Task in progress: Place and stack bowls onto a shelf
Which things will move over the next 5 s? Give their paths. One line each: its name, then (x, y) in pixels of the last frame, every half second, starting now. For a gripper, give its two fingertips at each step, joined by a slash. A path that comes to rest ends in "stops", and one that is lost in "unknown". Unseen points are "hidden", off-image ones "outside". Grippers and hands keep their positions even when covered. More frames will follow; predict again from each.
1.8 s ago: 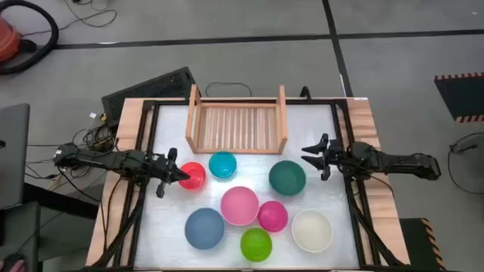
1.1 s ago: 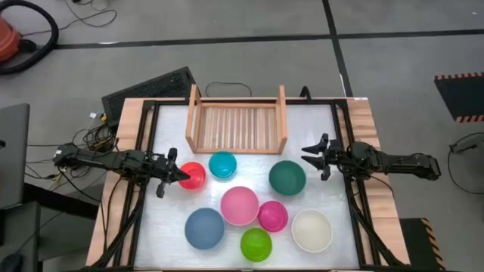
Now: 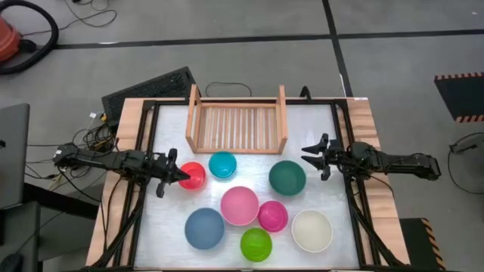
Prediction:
robot's left gripper: (190, 178)/(190, 178) (191, 176)/(191, 176) (192, 166)/(192, 166) (191, 159)/(191, 159) (190, 153)/(190, 153) (176, 139)/(174, 141) (156, 113)/(152, 118) (202, 120)/(203, 134) (247, 132)/(253, 146) (272, 151)/(279, 164) (254, 155)/(258, 168)
robot's right gripper: (301, 157)/(301, 149) (301, 156)/(301, 149) (301, 155)/(301, 151) (302, 153)/(301, 150) (302, 152)/(301, 149) (310, 141)/(307, 138) (332, 122)/(328, 114) (318, 121)/(318, 111) (308, 131)/(310, 122) (307, 137)/(314, 129) (308, 138)/(315, 130)

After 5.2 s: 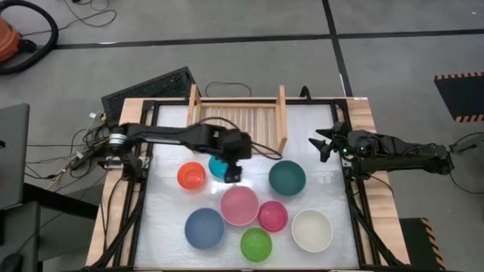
dark green bowl: (287, 178) (287, 178) (287, 178) (287, 178) (287, 178) (287, 178) (287, 178) (287, 178) (287, 174) (287, 170) (292, 169)
robot's left gripper: (240, 152)/(241, 167) (219, 150)/(223, 163) (225, 170)/(223, 184) (225, 170)/(224, 183) (224, 170)/(223, 183) (225, 170)/(225, 178) (245, 156)/(241, 170) (267, 166)/(260, 178) (281, 178)/(271, 187) (276, 182)/(275, 183) (284, 185)/(284, 185)

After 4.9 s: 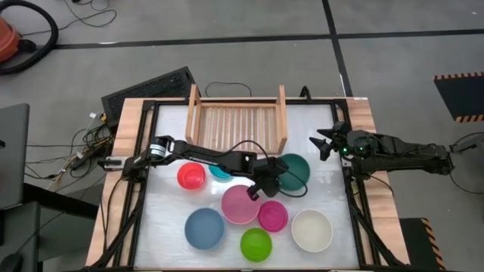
dark green bowl: (291, 172) (294, 154) (289, 139) (274, 130) (258, 120) (264, 129) (264, 133) stops
robot's left gripper: (280, 185)/(280, 185) (288, 173)/(288, 173) (281, 132)/(281, 132) (260, 128)/(260, 128) (261, 136)/(261, 137) (265, 146)/(265, 146) (263, 152)/(263, 152) (264, 150)/(264, 152) (268, 142)/(267, 151) (252, 139)/(251, 150) (225, 145)/(224, 158)
robot's right gripper: (309, 138)/(317, 131) (311, 134)/(320, 127) (345, 107)/(355, 106) (350, 109)/(359, 108) (350, 109)/(359, 108) (349, 110)/(359, 109) (349, 110)/(359, 109) (348, 110)/(358, 109) (348, 110)/(358, 109) (345, 114)/(353, 112) (314, 151)/(319, 143)

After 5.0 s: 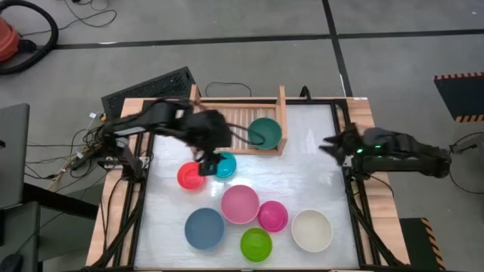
white bowl: (312, 230) (312, 230) (312, 230) (312, 230) (304, 221) (288, 166) (273, 124) (262, 125) (254, 128) (252, 126) (249, 123)
robot's left gripper: (226, 145)/(226, 158) (204, 146)/(205, 160) (202, 150)/(201, 165) (202, 149)/(201, 164) (203, 139)/(203, 154) (207, 134)/(207, 149) (240, 129)/(235, 138) (246, 136)/(239, 141) (240, 135)/(235, 138) (237, 137)/(237, 138) (238, 134)/(238, 134)
robot's right gripper: (317, 148)/(321, 141) (303, 190)/(307, 180) (314, 216)/(316, 202) (313, 218)/(315, 205) (309, 206)/(309, 205) (302, 152)/(303, 151) (287, 114)/(289, 114) (272, 114)/(273, 113) (267, 115)/(268, 114) (261, 114)/(264, 112) (255, 115)/(266, 106)

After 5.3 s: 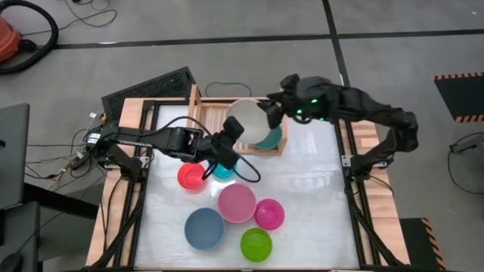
white bowl: (248, 121) (249, 113) (253, 123) (258, 119) (263, 125) (264, 129) stops
robot's left gripper: (238, 134)/(238, 134) (244, 133)/(244, 133) (244, 140)/(244, 140) (253, 134)/(253, 134) (260, 139)/(260, 139) (261, 144)/(261, 144) (261, 144)/(261, 144) (261, 140)/(258, 145) (261, 126)/(259, 132) (274, 138)/(274, 138) (269, 130)/(269, 130)
robot's right gripper: (257, 104)/(267, 96) (289, 105)/(294, 95) (303, 110)/(306, 99) (302, 113)/(306, 102) (303, 119)/(306, 108) stops

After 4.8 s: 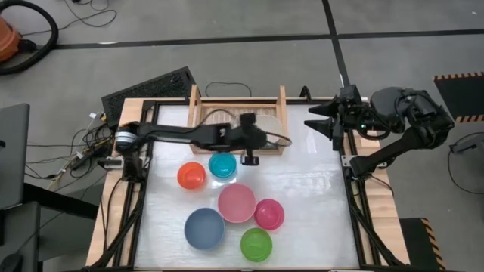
grey-blue bowl: (204, 228) (204, 228) (204, 228) (204, 228) (204, 228) (204, 228) (204, 228) (204, 228) (204, 228) (201, 226) (190, 235)
robot's left gripper: (265, 135)/(265, 135) (266, 136)/(266, 136) (264, 135)/(264, 135) (263, 135)/(263, 135) (262, 139)/(262, 139) (266, 139)/(266, 139) (199, 175)/(198, 182) (192, 195)/(190, 209) (196, 207)/(197, 219) (192, 210)/(194, 218) (189, 222)/(189, 222)
robot's right gripper: (305, 123)/(309, 110) (304, 120)/(309, 108) (304, 120)/(309, 108) (304, 120)/(309, 108) (304, 120)/(309, 108) (306, 121)/(311, 108) (304, 121)/(309, 109) (292, 128)/(298, 115) stops

